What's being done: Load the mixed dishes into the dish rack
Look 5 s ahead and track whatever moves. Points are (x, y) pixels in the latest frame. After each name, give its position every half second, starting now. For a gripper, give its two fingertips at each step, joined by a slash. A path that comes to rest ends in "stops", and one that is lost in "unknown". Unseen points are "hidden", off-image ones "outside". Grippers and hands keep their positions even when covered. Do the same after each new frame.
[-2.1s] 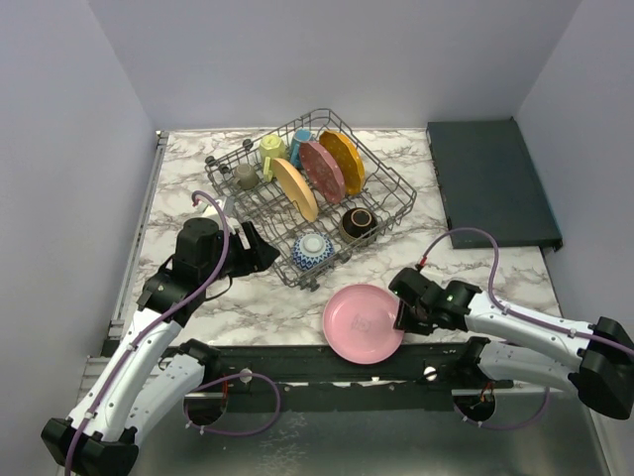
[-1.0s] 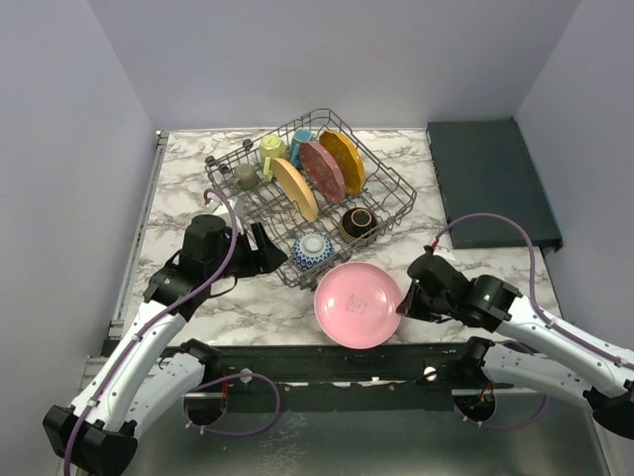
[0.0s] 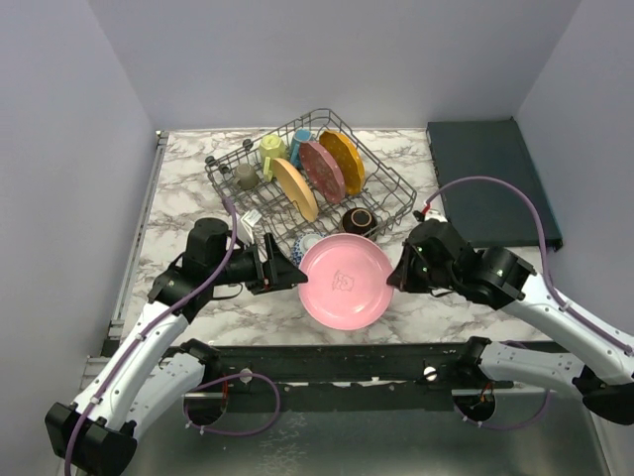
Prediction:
pink plate: (346, 282) (332, 275) (327, 275) (326, 275) (329, 277) (331, 279) (330, 281) (332, 279) (338, 264) (338, 243) (335, 220)
robot's left gripper: (292, 283)/(307, 277) (297, 284)/(306, 279) (299, 284)/(301, 283) (299, 284)/(300, 283) (302, 286)/(303, 285) (302, 287)/(304, 286) (303, 288)/(304, 287) (303, 287)/(304, 286) (301, 289)/(310, 285) (294, 273)/(306, 273) (266, 265)/(285, 262)
robot's right gripper: (391, 280)/(391, 280) (374, 270)/(374, 270) (371, 269)/(375, 269) (369, 278)/(386, 277) (356, 268)/(371, 268) (353, 268)/(363, 268) (357, 283)/(363, 282) (361, 284)/(363, 284) (371, 271)/(373, 271) (371, 241)/(374, 240) (364, 218)/(367, 217)

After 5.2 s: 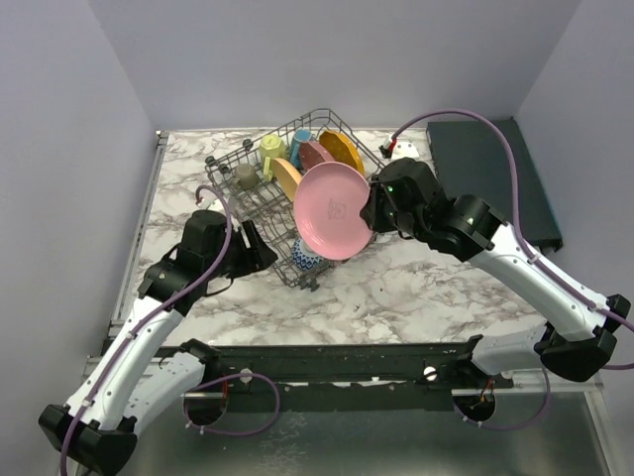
pink plate: (334, 210) (336, 212) (341, 218) (344, 222) (347, 224) (348, 223) (349, 221) (351, 219) (347, 208) (342, 195) (325, 195)
mustard yellow plate: (342, 163) (342, 163) (342, 163) (342, 163) (342, 163) (336, 157) (330, 152) (326, 149) stops
light green mug: (272, 153) (272, 153) (272, 153) (272, 153) (272, 153) (266, 159) (260, 165) (256, 169) stops
blue mug: (301, 145) (301, 145) (301, 145) (301, 145) (301, 145) (293, 146) (284, 148) (278, 150) stops
small grey cup: (246, 177) (246, 177) (246, 177) (246, 177) (246, 177) (243, 186) (241, 195) (240, 201) stops
blue patterned bowl: (312, 251) (312, 251) (312, 251) (312, 251) (312, 251) (320, 251) hidden hidden hidden (347, 240) (347, 240)
robot's left gripper: (256, 260)/(276, 255) (256, 260)/(272, 253) (262, 257)/(274, 251) (265, 249)/(268, 248) (267, 250)/(268, 249) (285, 254)/(286, 254) (308, 257)/(309, 256) (310, 256)/(313, 255) (305, 255)/(313, 253) (289, 255)/(305, 253) (270, 262)/(293, 265)
robot's right gripper: (365, 211)/(368, 211) (364, 213)/(367, 212) (372, 220)/(376, 219) (377, 223)/(380, 223) (378, 226)/(382, 225) (378, 225)/(381, 225) (380, 221)/(383, 221) (382, 220)/(385, 219) (383, 209)/(386, 207) (372, 191)/(375, 189) (349, 185)/(352, 182)

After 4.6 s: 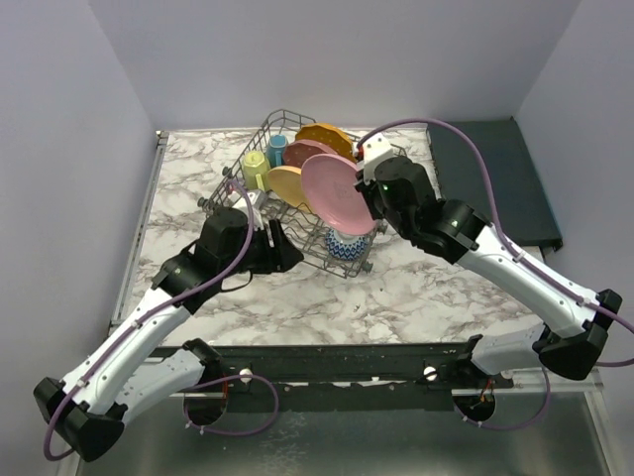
pink plate: (339, 194) (320, 196) (300, 197) (295, 199) (292, 201) (290, 203) (288, 207) (288, 209) stops
robot's left gripper: (285, 256)/(303, 256) (267, 264)/(292, 268) stops
robot's right gripper: (367, 188)/(370, 186) (340, 183)/(343, 181) (321, 186)/(324, 184) (310, 189)/(312, 186) (307, 190)/(309, 187) (306, 191)/(307, 188) (306, 196)/(308, 193) (306, 197)/(308, 194) (306, 199)/(308, 196) stops

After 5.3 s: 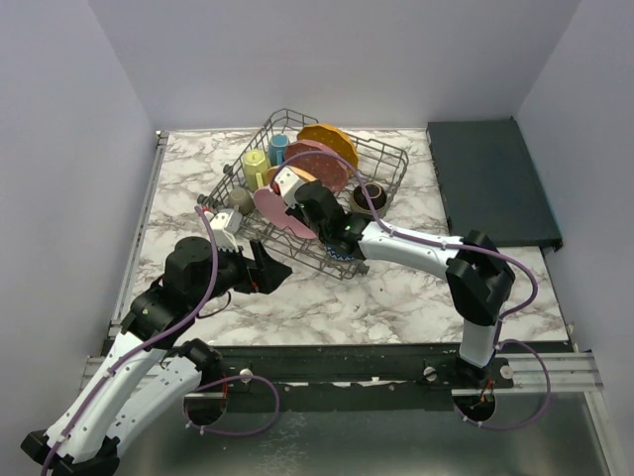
robot's right gripper: (306, 204)/(308, 201) (307, 214)/(314, 206) (305, 220)/(319, 205) (301, 221)/(318, 204) (293, 215)/(316, 194) (304, 207)/(332, 189) (344, 238)/(376, 229) (356, 249)/(388, 253) (355, 251)/(382, 259) (356, 250)/(376, 257) (357, 251)/(367, 255)

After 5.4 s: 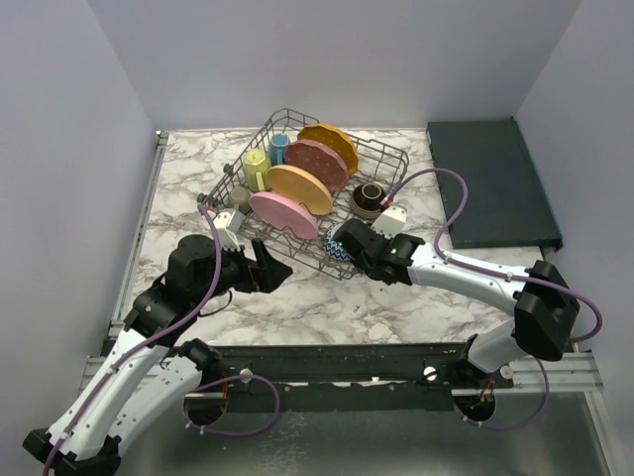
pink plate: (282, 215) (284, 216) (286, 216) (287, 216) (289, 216) (291, 217) (293, 217) (299, 219) (309, 220) (315, 223) (317, 236)
peach plate: (299, 189) (300, 190) (300, 190) (301, 190) (301, 190) (302, 190) (302, 190) (304, 192) (308, 194) (313, 201) (315, 213)
mustard yellow plate: (327, 150) (326, 149) (326, 149) (325, 148) (324, 148) (324, 147) (323, 147) (320, 146) (315, 145) stops
light green mug: (257, 170) (256, 171) (256, 172) (256, 173) (255, 175) (255, 176) (255, 177) (254, 181) (254, 189) (256, 195) (256, 195)
blue mug: (279, 150) (278, 150) (277, 151) (276, 152) (275, 152) (274, 153) (273, 153) (270, 156) (266, 164) (263, 171) (263, 171)
small grey cup: (240, 199) (240, 201) (241, 202) (241, 204) (242, 206) (242, 207) (243, 209) (244, 214) (249, 224) (253, 231) (253, 231)
black bowl: (369, 200) (369, 199) (369, 198) (369, 196) (369, 195) (369, 193) (369, 192) (368, 189) (366, 182) (364, 175) (364, 175)
blue patterned bowl: (343, 242) (344, 241) (346, 240) (347, 240) (348, 239) (350, 238) (351, 237) (356, 235) (363, 229) (369, 222) (369, 221)
robot's right gripper: (359, 252)/(364, 254) (363, 253)/(363, 253) (371, 249)/(371, 249) (391, 251)/(391, 251) (379, 246)/(379, 246) (360, 248)/(360, 248) (366, 252)/(366, 252) (380, 250)/(380, 250) (395, 241)/(395, 241) (403, 235)/(403, 235) (402, 232)/(402, 232)

